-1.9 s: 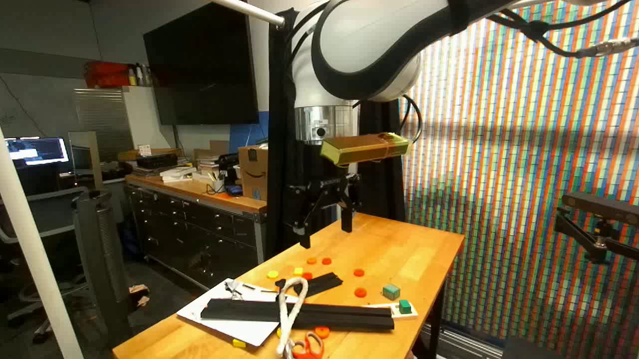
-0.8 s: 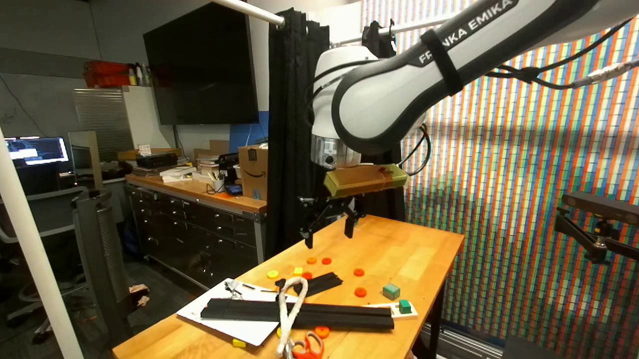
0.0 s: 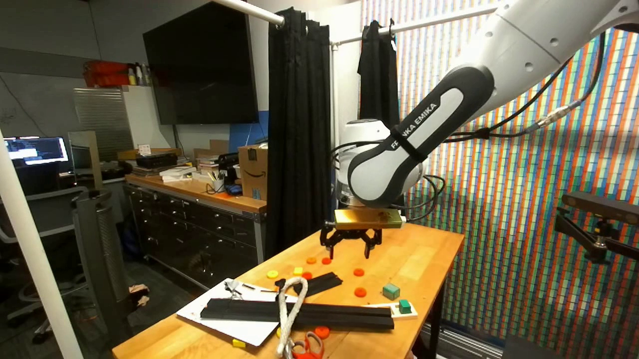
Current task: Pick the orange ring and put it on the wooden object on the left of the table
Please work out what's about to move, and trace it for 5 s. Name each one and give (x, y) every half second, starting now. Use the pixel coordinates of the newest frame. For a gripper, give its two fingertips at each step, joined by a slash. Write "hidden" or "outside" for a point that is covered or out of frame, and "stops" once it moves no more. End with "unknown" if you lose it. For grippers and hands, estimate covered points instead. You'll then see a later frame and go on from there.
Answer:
orange ring: (360, 292) (360, 292) (360, 292) (360, 292) (360, 292) (360, 292) (359, 292) (358, 292) (357, 292) (354, 287) (344, 276)
gripper: (365, 256)/(333, 257) (367, 274)/(336, 270) (369, 285)/(339, 281) (371, 287)/(342, 284) (369, 293)/(341, 287) (371, 295)/(344, 289) (371, 296)/(344, 289) (371, 294)/(346, 288) (364, 293)/(352, 290) (364, 292)/(351, 289) (353, 274)/(341, 271)

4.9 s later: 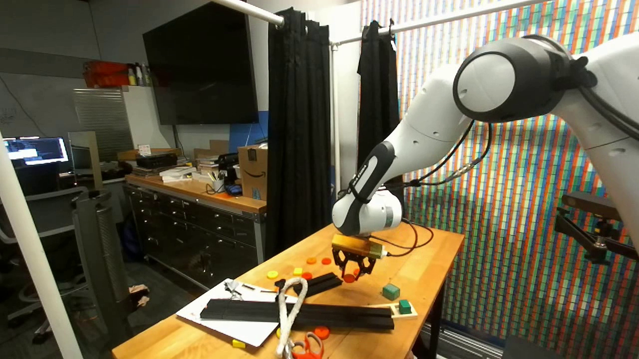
orange ring: (349, 278) (328, 270) (303, 273) (275, 293) (253, 311) (232, 325) (211, 345) hidden hidden hidden hidden
gripper: (357, 280)/(345, 277) (339, 264)/(326, 262) (311, 272)/(295, 272) (284, 292)/(267, 293) (262, 309)/(244, 311) (242, 320)/(223, 324) (223, 337)/(202, 344) outside outside outside outside

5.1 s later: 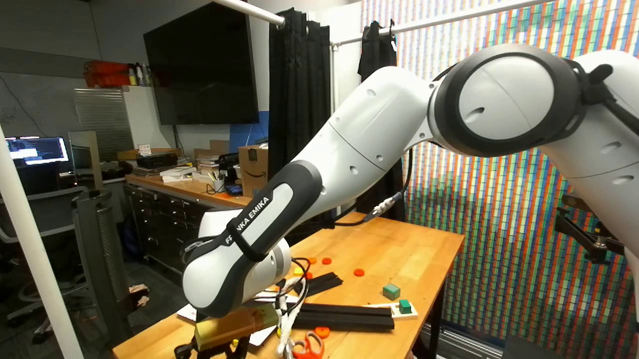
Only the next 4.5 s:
gripper: outside outside outside outside outside (250, 334)/(206, 347) (299, 260)/(261, 262) (365, 241)/(330, 239) (432, 252)/(401, 259) (502, 245)/(491, 261)

